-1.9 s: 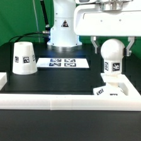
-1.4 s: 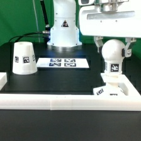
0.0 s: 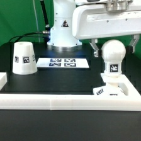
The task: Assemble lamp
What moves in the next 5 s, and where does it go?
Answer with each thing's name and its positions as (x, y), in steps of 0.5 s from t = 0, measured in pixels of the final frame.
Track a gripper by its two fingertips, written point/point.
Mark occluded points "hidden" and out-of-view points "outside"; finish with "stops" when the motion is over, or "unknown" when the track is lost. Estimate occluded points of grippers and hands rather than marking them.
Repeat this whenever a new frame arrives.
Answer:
gripper: (101, 56)/(127, 53) (103, 57)/(124, 53) (107, 58)/(119, 54) (108, 59)/(116, 55) (108, 59)/(116, 55) (106, 58)/(123, 56) (102, 58)/(125, 57) (102, 57)/(125, 58) (104, 56)/(124, 59) (102, 57)/(129, 58) (104, 58)/(132, 56)

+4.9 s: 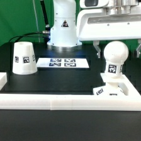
gripper: (104, 57)/(133, 56) (105, 58)/(130, 55) (107, 59)/(125, 55) (110, 59)/(120, 55) (112, 59)/(117, 55) (109, 59)/(118, 56) (105, 59)/(122, 56) (101, 57)/(124, 57) (101, 57)/(124, 58) (104, 57)/(125, 59) (104, 57)/(124, 59)

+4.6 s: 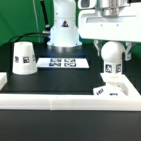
gripper: (104, 57)/(124, 59) (103, 56)/(126, 59) (101, 57)/(129, 58) (101, 58)/(128, 56) (104, 59)/(125, 55) (110, 61)/(123, 56) (113, 62)/(119, 57) (114, 63)/(115, 58) (113, 62)/(116, 58) (108, 61)/(122, 59) (103, 60)/(124, 59)

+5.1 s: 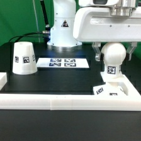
gripper: (102, 60)/(124, 60) (101, 60)/(125, 61) (102, 60)/(125, 62) (101, 60)/(127, 63) (101, 61)/(129, 61) (102, 62)/(127, 60) (107, 63)/(124, 58) (112, 64)/(117, 58) (113, 64)/(113, 58) (112, 63)/(114, 58) (107, 63)/(119, 59)

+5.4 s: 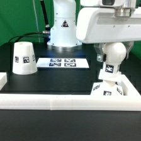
white lamp bulb: (113, 61) (108, 59) (105, 56) (104, 55) stops
white lamp base: (108, 87) (104, 86) (102, 83) (101, 82) stops
gripper: (104, 61)/(121, 59) (102, 60)/(122, 58) (93, 49)/(114, 48) (71, 39)/(92, 39) (71, 40)/(92, 39) (63, 39)/(85, 39) (40, 38)/(61, 37) (38, 38)/(60, 37) (29, 39)/(50, 37) (23, 40)/(43, 39) (22, 46)/(42, 45)

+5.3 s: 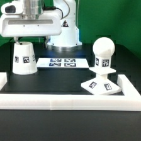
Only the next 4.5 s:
white lamp shade: (24, 58) (26, 57) (27, 56) (29, 54) (42, 46) (53, 39) (58, 37) (77, 25) (92, 16) (103, 25)
gripper: (22, 49)/(42, 48) (28, 49)/(36, 49) (31, 49)/(33, 49) (38, 45)/(39, 45) (53, 36)/(54, 36) (62, 30)/(64, 30) (66, 29)/(68, 29) (88, 10)/(90, 10) (104, 1)/(106, 0) (115, 14)/(117, 13)

